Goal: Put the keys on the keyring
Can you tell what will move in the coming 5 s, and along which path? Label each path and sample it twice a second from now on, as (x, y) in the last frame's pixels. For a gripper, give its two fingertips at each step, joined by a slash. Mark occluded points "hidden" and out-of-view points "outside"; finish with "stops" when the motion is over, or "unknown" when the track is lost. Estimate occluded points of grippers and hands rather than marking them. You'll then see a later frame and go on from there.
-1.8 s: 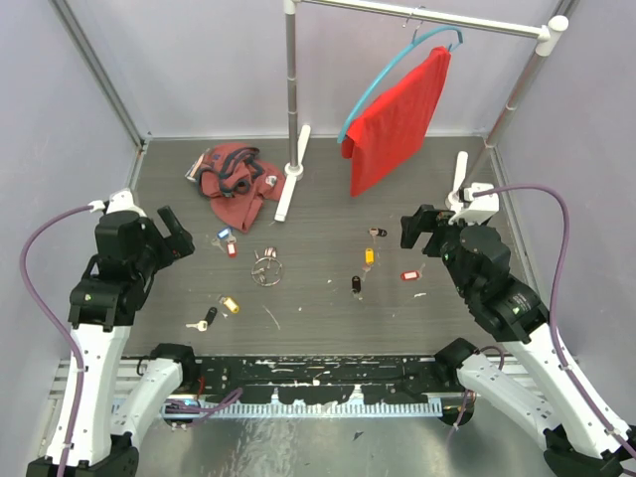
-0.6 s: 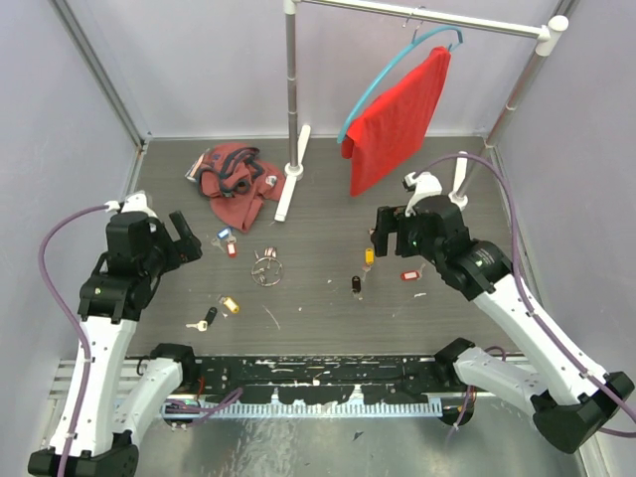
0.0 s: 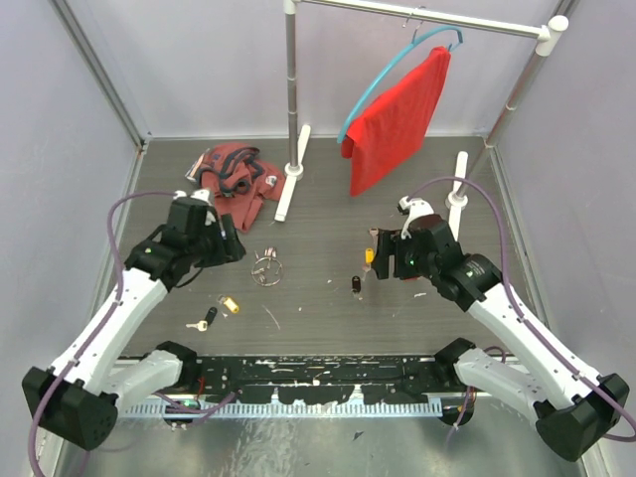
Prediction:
large metal keyring: (266, 269) (266, 269) (266, 269) (266, 269) (266, 269) (276, 262) (291, 259) (303, 266) (314, 270) (322, 269) (326, 271)
robot's left gripper: (220, 255)/(243, 250) (261, 259)/(273, 261) (270, 266)/(278, 269) (271, 269)/(278, 271) (275, 271)/(277, 272) (274, 264)/(274, 264) (284, 252)/(284, 252) (302, 261)/(302, 261) (306, 264)/(306, 264) (311, 263)/(311, 263) (312, 265)/(312, 265)
robot's right gripper: (374, 265)/(401, 261) (370, 279)/(394, 275) (371, 278)/(395, 274) (371, 278)/(395, 274) (370, 278)/(395, 275) (373, 273)/(400, 271) (374, 257)/(403, 254) (357, 260)/(374, 246) (347, 251)/(359, 248) (325, 253)/(336, 255) (320, 253)/(328, 254)

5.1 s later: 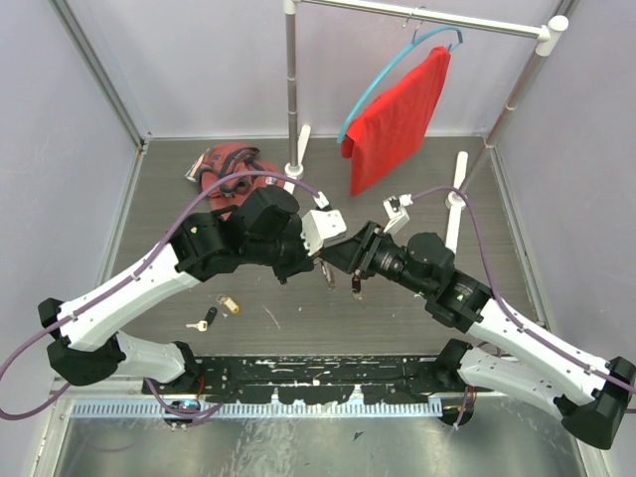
large metal keyring: (327, 271) (318, 273) (320, 270) (324, 262) (327, 250) (329, 241) (331, 239) (332, 238) (336, 240) (336, 260) (331, 274)
robot's left gripper: (312, 266)/(312, 266) (312, 266)/(312, 266) (311, 264)/(311, 264) (300, 250)/(308, 267) (285, 239)/(298, 259) (306, 228)/(316, 248) (317, 228)/(325, 245) (325, 229)/(330, 239) (330, 233)/(330, 233) (315, 250)/(315, 250) (310, 263)/(310, 263)
robot's right gripper: (319, 252)/(326, 254) (316, 256)/(321, 257) (317, 257)/(318, 257) (320, 252)/(321, 252) (331, 234)/(331, 235) (334, 226)/(334, 226) (338, 222)/(338, 223) (337, 223)/(337, 223) (339, 223)/(339, 225) (366, 232)/(375, 222) (374, 262)/(389, 234)

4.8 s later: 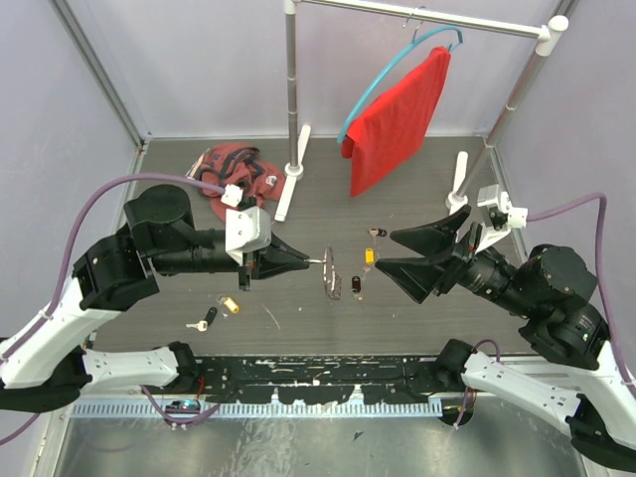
large metal keyring: (331, 273) (331, 275) (326, 268) (321, 262) (322, 255) (319, 256) (318, 262) (313, 264) (297, 263) (295, 262) (300, 256)
robot's left gripper: (310, 262)/(310, 262) (314, 264)/(314, 264) (312, 258)/(312, 258) (311, 248)/(311, 248) (310, 241)/(310, 241) (306, 247)/(306, 247) (310, 250)/(310, 250) (306, 252)/(306, 252) (285, 255)/(285, 255) (284, 251)/(284, 251) (292, 252)/(292, 252)
robot's right gripper: (374, 257)/(387, 232) (361, 264)/(376, 235) (364, 252)/(381, 225) (368, 246)/(390, 217) (364, 246)/(386, 206) (350, 279)/(366, 234) (351, 268)/(371, 225) (337, 246)/(355, 205) (308, 265)/(320, 221) (304, 265)/(313, 228) (299, 259)/(304, 235)

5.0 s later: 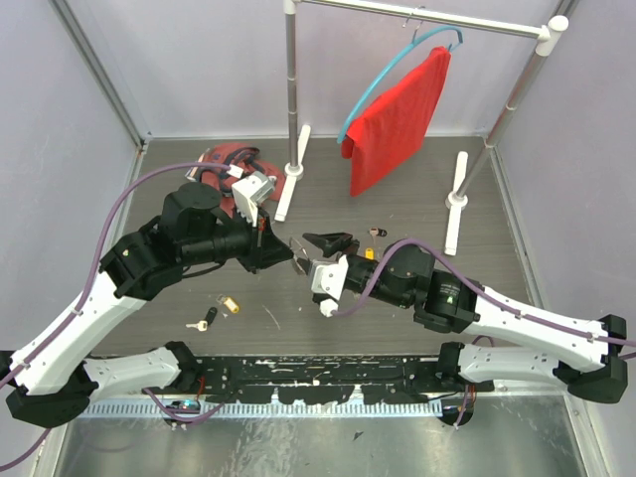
large metal keyring: (299, 255) (297, 258) (304, 258) (308, 258) (309, 259) (311, 260) (314, 262) (327, 265) (336, 269) stops
robot's left gripper: (292, 252)/(292, 252) (294, 251)/(294, 251) (298, 252)/(298, 252) (299, 251)/(299, 251) (299, 251)/(299, 251) (297, 248)/(302, 252) (279, 242)/(290, 250) (251, 246)/(262, 247) (211, 293)/(225, 287) (201, 317)/(223, 299) (205, 321)/(228, 301)
robot's right gripper: (298, 258)/(303, 235) (295, 258)/(297, 244) (297, 254)/(299, 244) (300, 253)/(302, 243) (302, 250)/(303, 247) (304, 247)/(305, 247) (310, 251)/(311, 251) (325, 253)/(325, 253) (336, 258)/(336, 257) (336, 263)/(337, 262) (336, 263)/(337, 263)

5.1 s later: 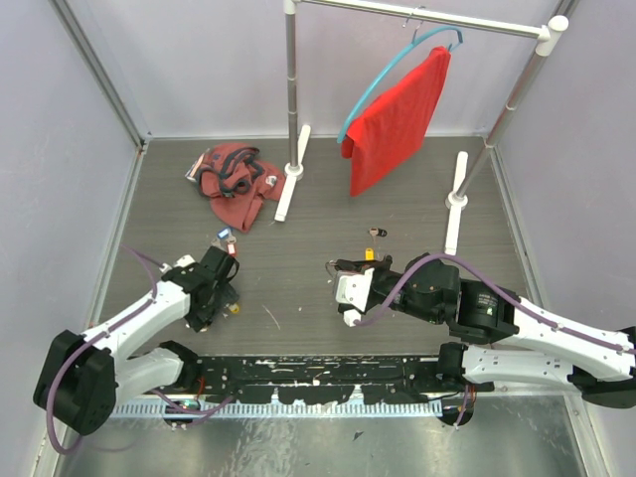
key with black tag: (204, 323) (210, 314) (252, 278) (256, 273) stops
key with yellow tag: (229, 305) (231, 303) (267, 278) (272, 274) stops
robot's left gripper: (207, 322)/(230, 302) (217, 311)/(239, 296) (261, 277)/(284, 268) (249, 269)/(268, 262) (250, 291)/(265, 281) (257, 278)/(264, 270) (257, 280)/(263, 273) (258, 279)/(263, 272) stops

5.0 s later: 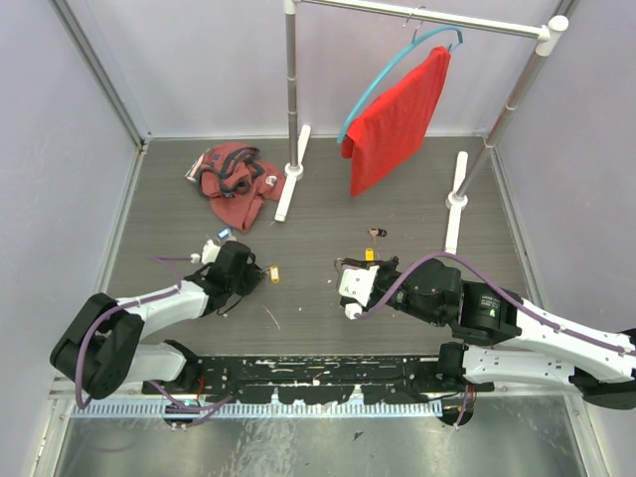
large metal keyring: (345, 272) (347, 272) (347, 272) (348, 272) (351, 272) (352, 272) (351, 273) (351, 273) (352, 274) (357, 283) (355, 299)
key with black tag: (256, 274) (256, 274) (256, 274) (256, 274) (256, 274) (256, 274) (256, 274) (254, 274) (254, 273) hidden (294, 244)
robot's left gripper: (261, 275)/(262, 273) (259, 274)/(259, 274) (244, 281)/(256, 272) (261, 266)/(279, 272) (250, 269)/(262, 278) (258, 273)/(266, 281) (258, 272)/(263, 278) (257, 273)/(258, 275) (256, 265)/(256, 265) (268, 247)/(268, 247) (297, 247)/(297, 247)
robot's right gripper: (344, 262)/(344, 261) (345, 262)/(345, 261) (345, 262)/(345, 261) (345, 263)/(345, 262) (350, 263)/(350, 262) (350, 263)/(350, 263) (349, 264)/(349, 263) (348, 264)/(349, 263) (348, 264)/(349, 263) (356, 268)/(356, 267) (347, 286)/(347, 285)

